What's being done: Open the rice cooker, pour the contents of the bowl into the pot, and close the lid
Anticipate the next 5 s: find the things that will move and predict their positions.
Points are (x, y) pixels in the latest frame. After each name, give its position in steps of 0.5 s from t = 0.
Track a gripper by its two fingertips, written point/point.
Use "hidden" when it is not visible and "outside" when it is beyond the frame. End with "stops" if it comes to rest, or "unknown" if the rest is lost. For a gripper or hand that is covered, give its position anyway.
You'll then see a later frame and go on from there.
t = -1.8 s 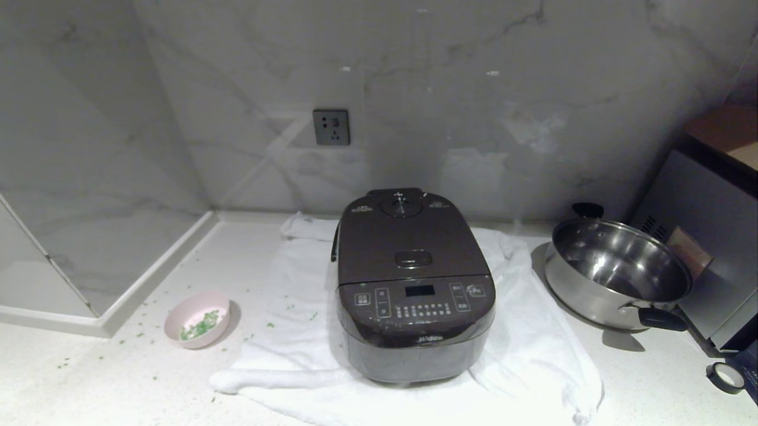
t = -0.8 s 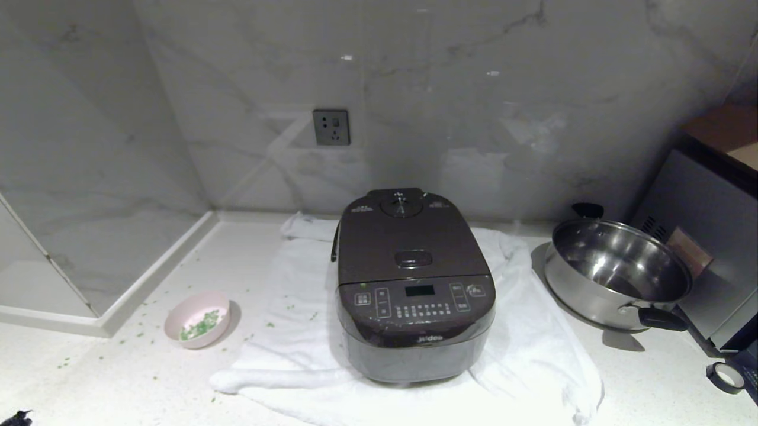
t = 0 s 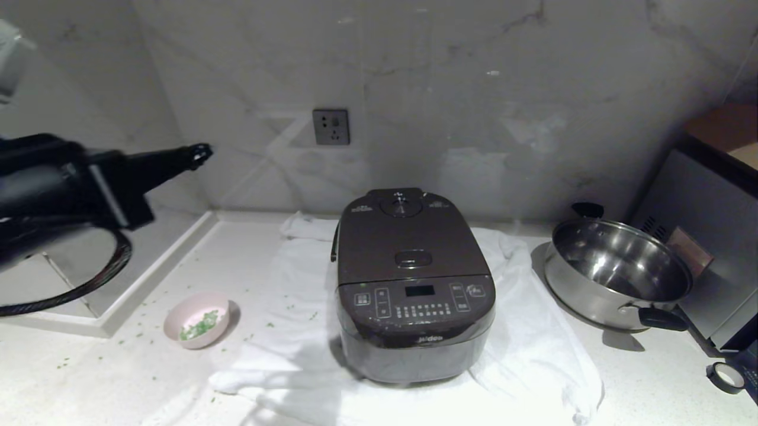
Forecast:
rice cooker lid: (410, 235) (410, 235) (410, 235) (410, 235) (410, 235) (410, 235) (410, 235) (410, 235) (411, 233) (412, 218) (410, 176)
robot's left gripper: (207, 155)/(209, 155) (396, 151)/(398, 151) (444, 223)/(446, 223) (431, 245)/(433, 246) (428, 238)/(430, 239) (414, 247)/(415, 247) (416, 255)/(418, 256) (418, 270)/(420, 271) (422, 273)/(423, 273) (406, 208)/(408, 208) (359, 136)/(361, 135)

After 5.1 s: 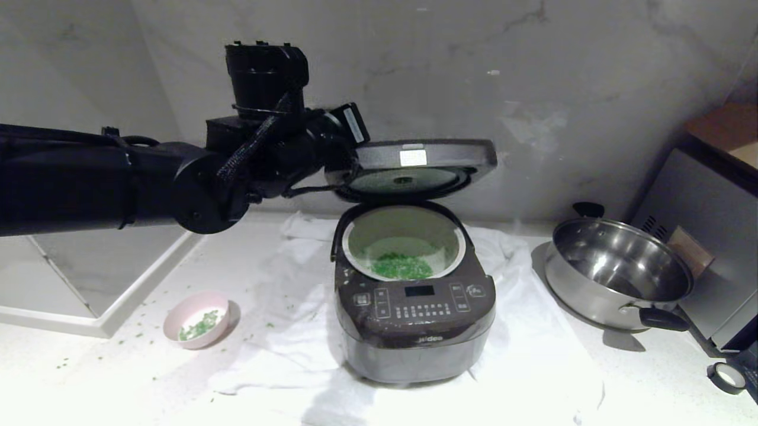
rice cooker lid: (410, 169) (406, 158) (406, 156) (406, 156) (406, 155) (406, 155) (406, 155) (406, 155) (406, 155) (406, 154) (402, 147)
pink bowl with chopped greens: (198, 319) (198, 319) (198, 319) (198, 319) (198, 319) (198, 319) (198, 319) (198, 319) (198, 319) (198, 318) (208, 302)
robot's left gripper: (354, 128)/(355, 127) (322, 115)/(323, 114) (288, 169)/(290, 168) (218, 195)/(220, 194) (56, 221)/(58, 221) outside outside outside outside stops

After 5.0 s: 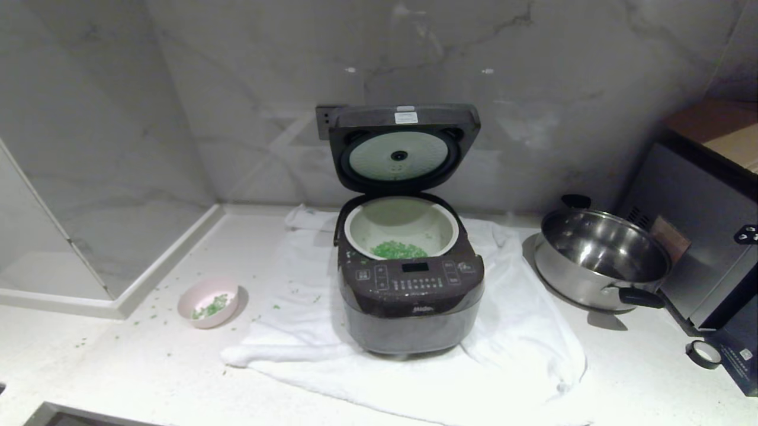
rice cooker lid: (402, 147) (398, 143) (471, 143) (629, 160) hidden hidden hidden hidden hidden hidden hidden
pink bowl with chopped greens: (208, 302) (212, 294) (271, 277) (383, 263) (464, 265) (516, 273) (549, 290) (565, 313) (572, 323) stops
chrome faucet handle: hidden hidden hidden (109, 241) (143, 232) (207, 215) (232, 215) (224, 227) stops
robot's left gripper: outside outside outside outside outside outside outside outside outside (14, 411)/(18, 411) (107, 252)/(110, 252)

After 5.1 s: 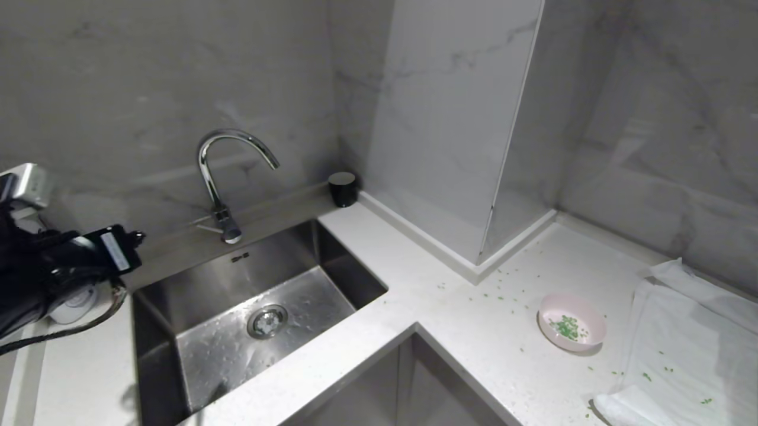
robot's left gripper: (138, 240)/(140, 240) (204, 231)/(206, 230) (206, 230)/(207, 229) (191, 234)/(215, 222) (189, 242)/(222, 223) (183, 240)/(218, 216) (190, 230)/(210, 216) (200, 231)/(201, 230) (200, 233)/(202, 232) (201, 236)/(202, 235) (194, 239)/(207, 231)

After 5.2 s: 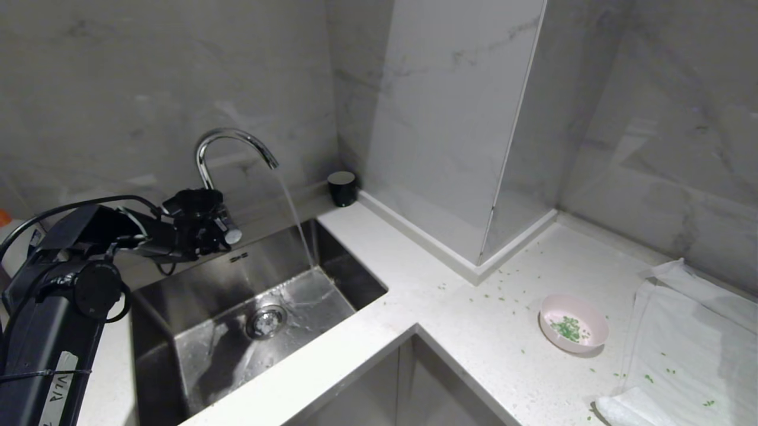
robot's left gripper: (190, 241)/(210, 228) (182, 242)/(214, 221) (179, 256)/(218, 229) (203, 285)/(255, 261) (189, 289)/(249, 287) (155, 308)/(171, 309) (88, 347)/(91, 347) outside outside stops
robot's right gripper: outside outside outside outside outside outside outside outside outside outside (700, 241)/(701, 241)

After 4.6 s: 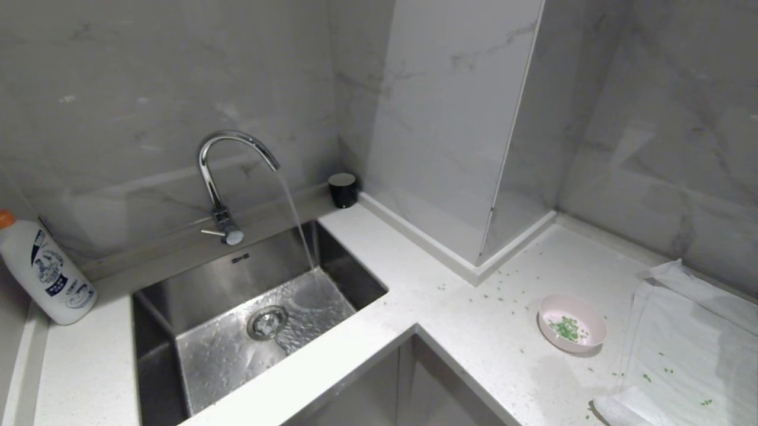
pink bowl with chopped greens: (572, 323) (572, 323) (572, 323) (572, 323) (572, 323) (572, 323) (571, 323) (569, 323) (568, 323) (558, 322) (534, 317)
robot's right gripper: outside (693, 253)/(694, 253) (664, 295)/(665, 295) (628, 300)/(661, 305) (602, 310)/(647, 317) (590, 310)/(638, 319) (586, 315)/(623, 322) (600, 321)/(600, 321) (593, 323)/(594, 323) (581, 318)/(582, 318) (558, 315)/(559, 316)

